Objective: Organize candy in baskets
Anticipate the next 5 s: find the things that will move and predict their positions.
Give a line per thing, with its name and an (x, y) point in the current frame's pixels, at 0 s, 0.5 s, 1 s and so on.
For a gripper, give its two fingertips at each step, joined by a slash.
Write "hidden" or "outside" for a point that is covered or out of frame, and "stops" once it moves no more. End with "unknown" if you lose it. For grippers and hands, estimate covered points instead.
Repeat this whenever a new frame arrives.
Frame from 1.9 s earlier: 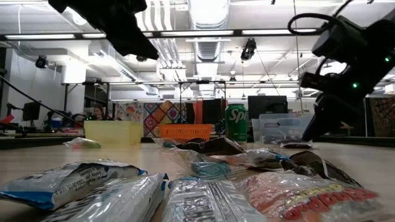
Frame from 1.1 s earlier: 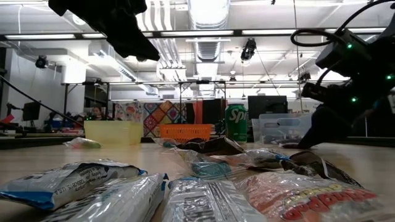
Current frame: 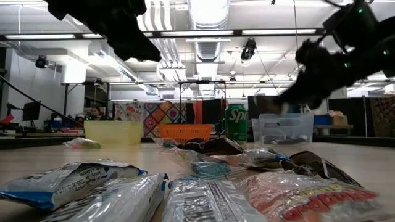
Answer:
small brown chocolate bar: (270, 104) (276, 88) (278, 110) (279, 123) (281, 132) (283, 138) stops
blue candy in clear wrapper: (167, 142) (167, 142) (167, 142) (167, 142) (167, 142) (167, 142) (167, 142) (167, 142) (168, 143) (164, 136) (150, 106)
robot's left gripper: (159, 58)/(158, 55) (160, 58)/(160, 55) (159, 60)/(159, 56) (159, 61)/(158, 57) (155, 69)/(154, 66) (164, 102)/(162, 103) (170, 128)/(169, 131) (165, 135)/(164, 139) (162, 148)/(162, 149) (159, 138)/(159, 138) (147, 104)/(147, 104)
robot's right gripper: (273, 103)/(273, 103) (272, 80)/(272, 80) (282, 107)/(283, 107) (276, 109)/(284, 107) (267, 101)/(275, 101) (261, 92)/(268, 93) stops

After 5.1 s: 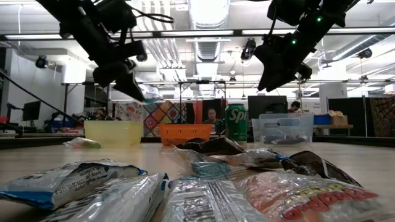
blue candy in clear wrapper: (147, 100) (126, 114) (111, 127) (111, 136) stops
robot's left gripper: (142, 100)/(142, 100) (115, 111)/(115, 111) (114, 126)/(114, 126) (115, 125)/(115, 126) (115, 117)/(117, 119) (144, 100)/(145, 99) (136, 99)/(136, 98) (129, 98)/(129, 96) (126, 89)/(125, 86) (124, 87)/(123, 84) (123, 88)/(121, 85)
robot's right gripper: (260, 89)/(267, 90) (259, 88)/(266, 89) (259, 88)/(265, 89) (259, 88)/(265, 89) (256, 86)/(263, 88) (239, 70)/(243, 77) (247, 60)/(247, 68) (270, 72)/(271, 86) (288, 87)/(291, 96) (266, 99)/(278, 114) (262, 150)/(280, 156)

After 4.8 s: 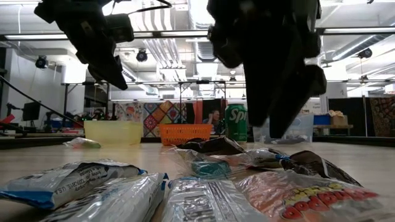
silver and blue wrapped candy: (262, 158) (262, 158) (232, 131) (202, 103) (185, 89) (186, 111) (187, 131) hidden hidden hidden hidden
robot's left gripper: (124, 87)/(122, 84) (123, 88)/(121, 85) (123, 88)/(121, 85) (136, 77)/(134, 73) (108, 88)/(107, 83) (61, 97)/(62, 90) outside outside outside outside outside
robot's right gripper: (260, 126)/(277, 137) (262, 164)/(276, 165) (263, 153)/(266, 153) (220, 95)/(222, 95) (189, 89)/(190, 89) (191, 105)/(193, 105) (190, 106)/(193, 106) (185, 105)/(188, 104) (186, 107)/(190, 107) stops

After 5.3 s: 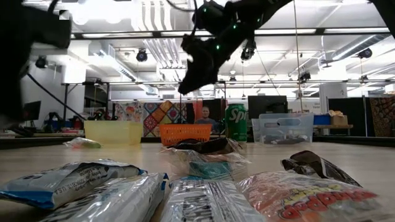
small brown wrapped candy: (5, 123) (102, 36) (143, 36) (167, 58) (180, 72) (193, 83) (207, 84) (211, 81) (213, 78) (214, 76) (215, 75)
robot's left gripper: (22, 123)/(22, 123) outside (165, 18)/(165, 18) (174, 52)/(174, 52) (174, 79)/(174, 79) (204, 72)/(204, 72) (213, 76)/(213, 76) (216, 70)/(216, 70) (217, 66)/(218, 66) (218, 64)/(218, 64) (220, 60)/(220, 60)
robot's right gripper: (181, 91)/(184, 93) (183, 59)/(184, 64) (201, 44)/(199, 49) (217, 76)/(217, 83) (232, 106)/(234, 110) (218, 79)/(221, 86) (216, 76)/(221, 83) stops

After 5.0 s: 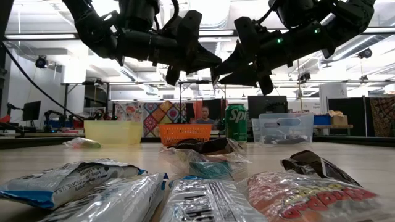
small brown wrapped candy: (215, 75) (216, 74) (216, 74) (217, 76) (219, 80) (245, 93) (258, 107) (266, 121) (275, 136) (276, 139) (276, 139)
robot's left gripper: (220, 60)/(220, 60) (220, 59)/(220, 59) (220, 59)/(220, 59) (220, 60)/(220, 59) (216, 70)/(222, 62) (194, 75)/(198, 67) (166, 84)/(166, 75) (153, 97)/(152, 90) (93, 122)/(97, 126) (80, 141)/(81, 150) (82, 144)/(83, 147)
robot's right gripper: (215, 75)/(220, 82) (214, 73)/(219, 79) (214, 70)/(217, 74) (215, 73)/(215, 73) (218, 80)/(218, 80) (240, 96)/(240, 96) (281, 103)/(282, 103) (278, 105)/(284, 105) (272, 103)/(279, 104) stops

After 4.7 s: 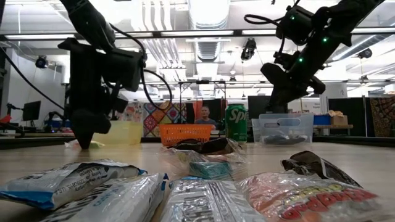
green candy in clear wrapper: (85, 144) (84, 144) (84, 144) (84, 144) (84, 144) (84, 144) (93, 137) (105, 128) (137, 94) (131, 102) (126, 112)
robot's left gripper: (80, 142)/(82, 150) (85, 140)/(85, 140) (113, 105)/(113, 105) (81, 111)/(81, 111) (91, 121)/(91, 121) (90, 126)/(93, 127) (81, 144)/(84, 148) (92, 137)/(93, 137) (138, 93)/(138, 92) (125, 99)/(125, 99) (117, 110)/(119, 110)

